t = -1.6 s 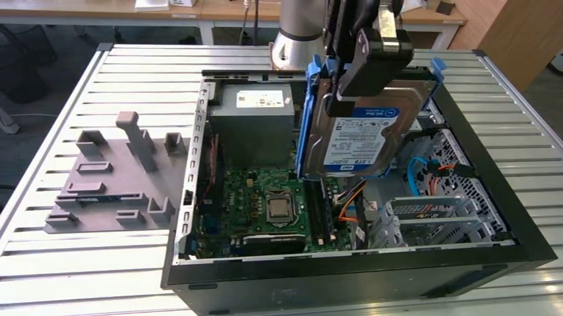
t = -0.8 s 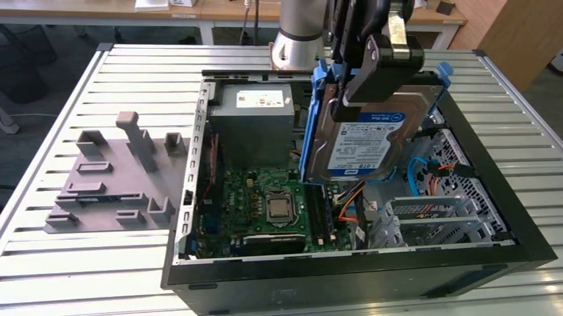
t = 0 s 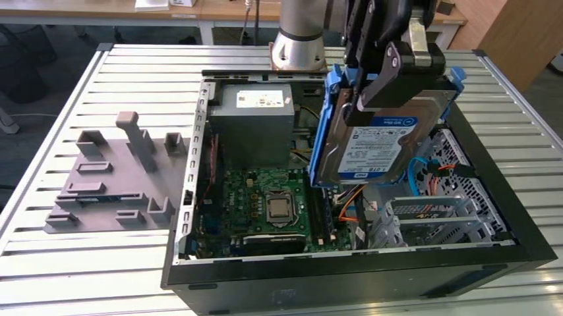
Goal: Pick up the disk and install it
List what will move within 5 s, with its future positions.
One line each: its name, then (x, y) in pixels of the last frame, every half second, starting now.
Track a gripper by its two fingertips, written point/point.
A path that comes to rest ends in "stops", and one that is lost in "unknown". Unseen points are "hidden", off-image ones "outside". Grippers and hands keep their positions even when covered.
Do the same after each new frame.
hard disk in blue caddy: (380, 129) (388, 133) (395, 136) (403, 140) (411, 144) (416, 146) (418, 147) (418, 147) (421, 149) (426, 152) (434, 153)
gripper: (348, 102)/(354, 122) (353, 108)/(360, 129) (366, 111)/(374, 132) (374, 115)/(382, 136) (381, 119)/(389, 140) (386, 120)/(395, 142) (387, 120)/(396, 142) (387, 120)/(396, 142) (388, 123)/(397, 145) (394, 125)/(403, 147) (404, 126)/(414, 148)

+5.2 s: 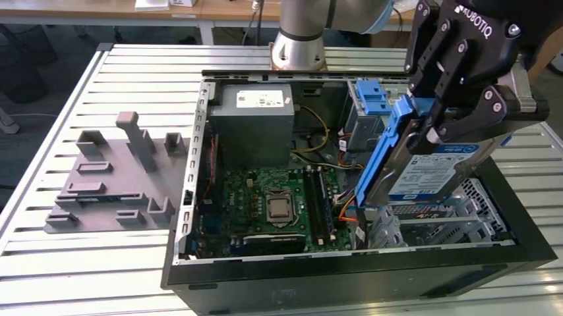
hard disk in blue caddy: (437, 154) (440, 154) (443, 155) (449, 157) (454, 158) (458, 159) (461, 161) (465, 163) (470, 164) (473, 165) (476, 166)
gripper: (407, 127)/(417, 148) (412, 127)/(422, 149) (414, 128)/(424, 150) (419, 129)/(429, 151) (427, 131)/(438, 152) (432, 134)/(443, 156) (434, 137)/(445, 158) (439, 138)/(451, 159) (445, 139)/(457, 160) (451, 139)/(463, 161) (454, 140)/(466, 162)

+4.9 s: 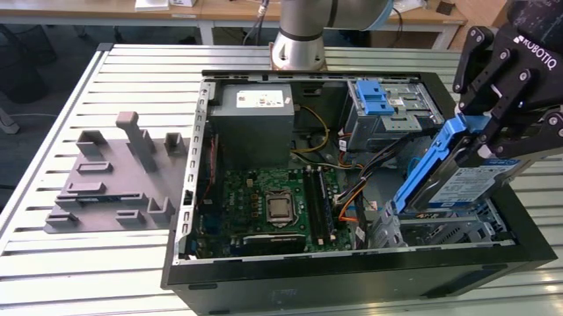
hard disk in blue caddy: (476, 166) (474, 168) (473, 170) (471, 172) (469, 174) (468, 176) (466, 177) (464, 179) (464, 180) (462, 182) (460, 184)
gripper: (454, 140)/(465, 161) (453, 142)/(464, 163) (451, 144)/(463, 165) (450, 146)/(461, 167) (448, 148)/(459, 169) (446, 150)/(457, 171) (445, 153)/(455, 174) (443, 154)/(454, 175) (442, 156)/(453, 177) stops

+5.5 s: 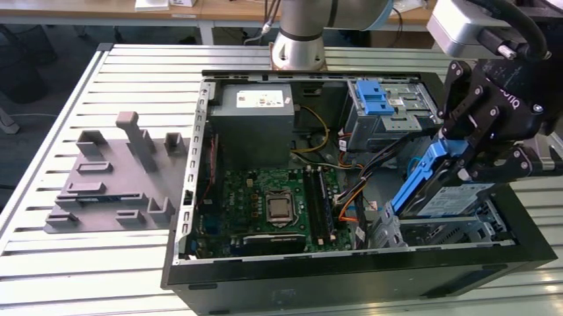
hard disk in blue caddy: (459, 185) (458, 187) (456, 188) (455, 189) (454, 191) (452, 192) (450, 194) (449, 196) (448, 198) (446, 199) (441, 205)
gripper: (439, 160)/(449, 181) (438, 162)/(447, 182) (436, 164)/(446, 184) (435, 165)/(445, 186) (434, 167)/(443, 187) (432, 169)/(442, 189) (431, 171)/(440, 191) (430, 173)/(439, 193) (429, 174)/(437, 194) stops

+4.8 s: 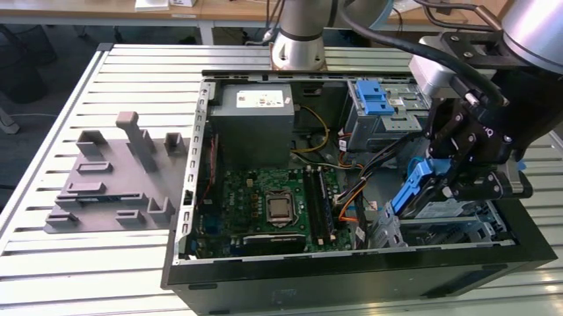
hard disk in blue caddy: (446, 200) (434, 213) (427, 222) (424, 225) stops
gripper: (427, 177)/(435, 196) (425, 179)/(434, 198) (424, 179)/(433, 201) (423, 178)/(433, 203) (424, 185)/(429, 198) (425, 192)/(426, 194) (425, 194)/(425, 194) (424, 195)/(424, 195) (425, 195)/(425, 195) (431, 195)/(431, 195) (438, 194)/(439, 195)

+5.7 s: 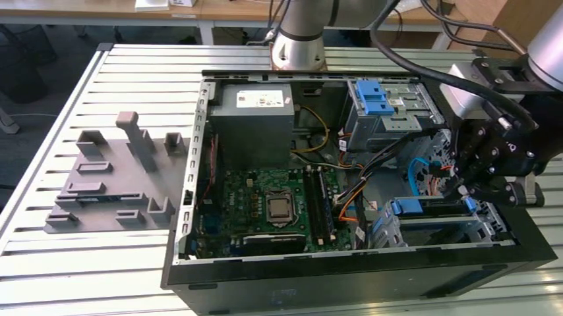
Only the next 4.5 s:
gripper: (452, 194)/(452, 194) (456, 194)/(456, 194) (458, 193)/(458, 193) (460, 190)/(460, 190) (463, 187)/(463, 188) (466, 185)/(467, 185) (470, 182)/(470, 183) (470, 178)/(470, 179) (469, 175)/(470, 175) (468, 172)/(469, 172)

